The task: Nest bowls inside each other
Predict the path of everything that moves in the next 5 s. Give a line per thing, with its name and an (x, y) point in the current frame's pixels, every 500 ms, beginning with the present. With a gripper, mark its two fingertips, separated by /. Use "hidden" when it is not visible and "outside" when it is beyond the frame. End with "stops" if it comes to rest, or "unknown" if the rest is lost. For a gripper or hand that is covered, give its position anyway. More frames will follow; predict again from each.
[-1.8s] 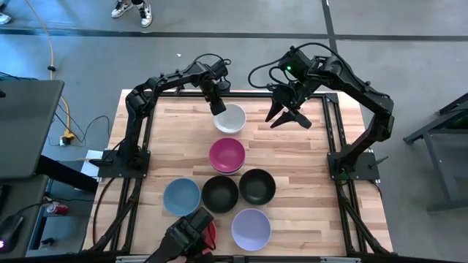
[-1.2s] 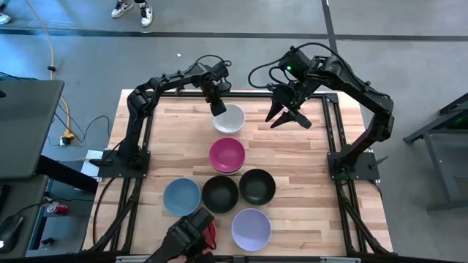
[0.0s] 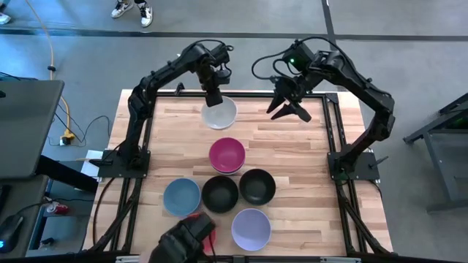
white bowl: (219, 113) (227, 129) (230, 146) (230, 150) (226, 152) (233, 152) (235, 149) stops
magenta bowl: (227, 155) (227, 155) (227, 155) (227, 155) (227, 155) (233, 155) (236, 152) stops
pale grey bowl: (227, 159) (227, 159) (227, 159) (227, 159) (228, 158) (233, 158) (236, 154) stops
robot's left gripper: (216, 99)/(216, 99) (228, 113)/(228, 114) (233, 131)/(233, 131) (234, 133)/(234, 133) (227, 138)/(227, 138) (235, 136)/(235, 136) (237, 133)/(237, 133) (236, 132)/(236, 133) (229, 122)/(228, 129) (205, 117)/(203, 125) (184, 126)/(182, 135)
robot's right gripper: (271, 118)/(267, 113) (274, 101)/(271, 96) (278, 93)/(276, 88) (282, 97)/(279, 93) (282, 98)/(279, 94) (282, 98)/(279, 94) (282, 99)/(279, 94) (282, 99)/(279, 94) (283, 99)/(280, 95) (286, 123)/(286, 120) (278, 163)/(277, 159)

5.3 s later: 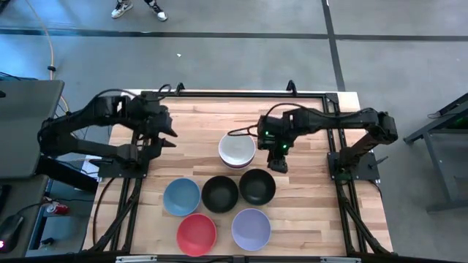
robot's left gripper: (177, 137)/(176, 146) (171, 140)/(170, 148) (173, 142)/(171, 151) (174, 143)/(172, 152) stops
robot's right gripper: (267, 167)/(267, 162) (267, 171)/(268, 166) (267, 174)/(269, 169) (267, 176)/(269, 171) (267, 177)/(269, 172) (268, 174)/(268, 174) (270, 174)/(270, 174) (274, 171)/(274, 171) (273, 169)/(273, 169) (272, 171)/(272, 171) (270, 173)/(270, 173)

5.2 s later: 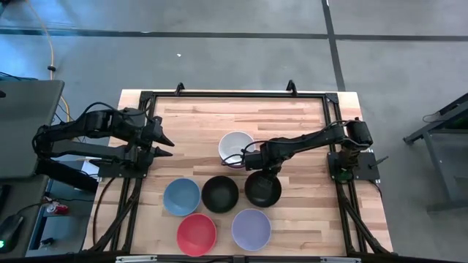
black bowl: (263, 189) (263, 189) (263, 189) (265, 188) (267, 186) (267, 179) (257, 151) (243, 144) (237, 143) (237, 145) (237, 147)
robot's right gripper: (269, 174)/(270, 172) (269, 174)/(270, 171) (269, 173)/(269, 172) (274, 172)/(274, 172) (275, 171)/(275, 171) (277, 165)/(277, 165) (269, 137)/(269, 137) (249, 128)/(249, 128) (248, 123)/(248, 123) (246, 131)/(246, 131) (246, 132)/(246, 132)

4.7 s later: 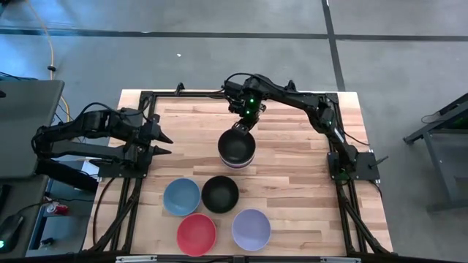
blue bowl: (181, 197) (181, 197) (181, 197) (181, 197) (181, 197) (181, 197) (181, 197) (181, 197) (180, 197) (183, 188) (192, 162)
robot's left gripper: (173, 143)/(172, 152) (173, 143)/(172, 152) (173, 143)/(172, 152) (173, 143)/(172, 152) (173, 143)/(172, 152) (170, 156)/(169, 164) (172, 165)/(173, 172) (176, 177)/(177, 184) (178, 180)/(178, 181) (183, 173)/(183, 173) (190, 144)/(190, 144)
robot's right gripper: (246, 132)/(246, 132) (246, 134)/(246, 134) (246, 136)/(246, 136) (246, 136)/(246, 136) (244, 138)/(247, 135) (247, 132)/(249, 128) (251, 129)/(250, 123) (260, 136)/(258, 129) (262, 143)/(260, 136) (267, 153)/(264, 146) (273, 165)/(269, 158)

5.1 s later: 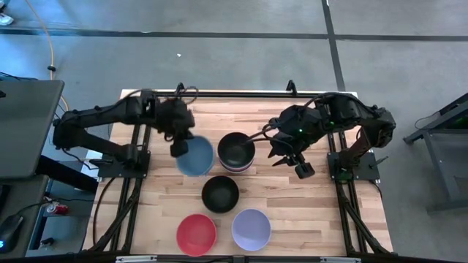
blue bowl: (195, 156) (213, 149) (231, 142) (235, 143) (235, 145) (234, 147) (234, 148) stops
robot's left gripper: (193, 137)/(193, 137) (222, 123)/(222, 123) (233, 125)/(233, 125) (234, 124)/(234, 124) (233, 128)/(233, 128) (233, 130)/(233, 130) (233, 132)/(233, 132) (234, 133)/(234, 134) (238, 131)/(239, 135) (239, 128)/(239, 136) (221, 126)/(221, 134)

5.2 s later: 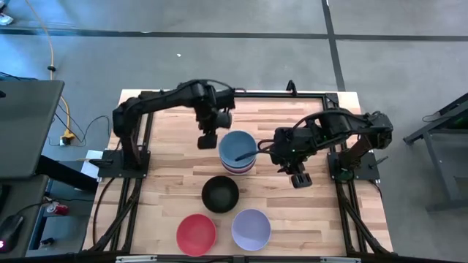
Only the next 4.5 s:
black bowl: (220, 194) (220, 194) (220, 194) (220, 194) (220, 194) (220, 194) (214, 196) (213, 195) (214, 192) (214, 175)
robot's left gripper: (214, 137)/(213, 145) (208, 157)/(207, 166) (208, 165)/(210, 174) (207, 170)/(209, 179) (208, 177)/(210, 186) (209, 179)/(210, 183) (209, 181)/(209, 181) (212, 176)/(212, 176) (216, 173)/(216, 173) (214, 156)/(214, 156)
robot's right gripper: (278, 173)/(276, 165) (275, 166)/(273, 159) (268, 155)/(267, 147) (269, 157)/(268, 150) (269, 159)/(268, 151) (269, 159)/(268, 152) (271, 166)/(270, 158) stops

